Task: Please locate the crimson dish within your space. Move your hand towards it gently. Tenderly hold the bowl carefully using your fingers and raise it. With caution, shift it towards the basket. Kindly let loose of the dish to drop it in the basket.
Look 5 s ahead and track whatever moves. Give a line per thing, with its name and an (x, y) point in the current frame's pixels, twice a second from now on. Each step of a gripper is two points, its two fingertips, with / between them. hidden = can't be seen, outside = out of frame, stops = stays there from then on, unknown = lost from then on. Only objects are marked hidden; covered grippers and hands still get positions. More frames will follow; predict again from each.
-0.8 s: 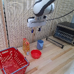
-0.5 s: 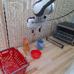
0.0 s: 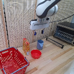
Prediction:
red bowl: (36, 54) (36, 54) (36, 54) (36, 54) (36, 54) (36, 54) (35, 55) (35, 55) (35, 49) (35, 42) (30, 37)
gripper: (42, 33)/(36, 34) (44, 37)/(38, 38) (45, 42)/(39, 44) (46, 46)/(40, 48) (46, 51)/(40, 52) (45, 53)/(39, 55) (42, 54)/(40, 55) (41, 54)/(40, 54) (41, 48)/(41, 48) (41, 39)/(40, 39) (36, 35)/(36, 35)

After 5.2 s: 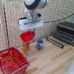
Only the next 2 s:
red bowl: (27, 36) (19, 41) (11, 46) (10, 51) (9, 54)
gripper: (33, 35)/(33, 35) (26, 39)/(25, 39) (18, 44)/(18, 44) (14, 49)/(14, 49) (15, 52)/(15, 52)

